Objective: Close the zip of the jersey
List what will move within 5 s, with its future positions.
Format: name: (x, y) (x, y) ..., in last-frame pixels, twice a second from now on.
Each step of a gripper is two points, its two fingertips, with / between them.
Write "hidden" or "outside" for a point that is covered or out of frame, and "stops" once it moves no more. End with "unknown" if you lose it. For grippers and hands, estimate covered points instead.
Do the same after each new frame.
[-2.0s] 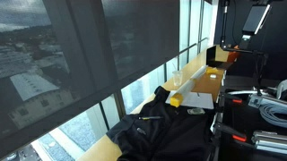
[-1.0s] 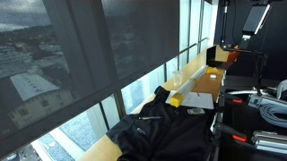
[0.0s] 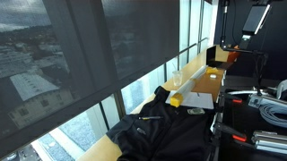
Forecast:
gripper: (247, 42)/(242, 48) (247, 42)/(242, 48) (247, 42)/(242, 48) (247, 43)/(242, 48) (234, 47)/(227, 52) (207, 58)/(200, 62) (194, 71)/(187, 76) (183, 80)/(177, 85) (181, 92)/(176, 99) (181, 101)/(178, 109) (178, 103)/(174, 110)

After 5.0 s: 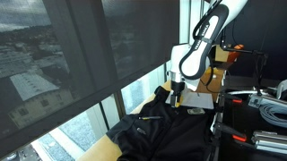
gripper: (178, 103)/(174, 110) (177, 107)/(173, 115) (179, 109)/(175, 117) (181, 109)/(178, 118) (178, 108)/(175, 116) (178, 109)/(174, 117) (178, 109)/(175, 117) (179, 110)/(175, 117) (178, 113)/(176, 117) (177, 115)/(177, 115) (176, 114)/(176, 115)

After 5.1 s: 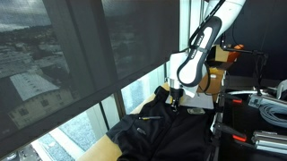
metal zipper pull: (176, 112) (174, 111) (173, 117) (169, 124) (166, 130) (160, 136) (154, 143) (148, 149) (144, 155) (140, 159) hidden
gripper: (176, 114)/(175, 114) (173, 113)/(173, 113) (171, 119)/(171, 119) (168, 125)/(168, 125) (165, 132)/(164, 132) (158, 138)/(158, 138) (151, 145)/(151, 145) (145, 151)/(145, 151) (141, 158)/(141, 158) outside outside

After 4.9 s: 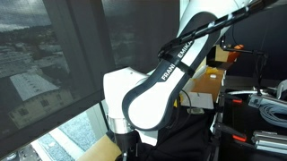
gripper: outside outside outside outside outside (154, 152)/(154, 152) (170, 133)/(168, 140) (184, 103)/(182, 115) (198, 83)/(196, 91) (199, 69)/(197, 75) (195, 62)/(193, 67)

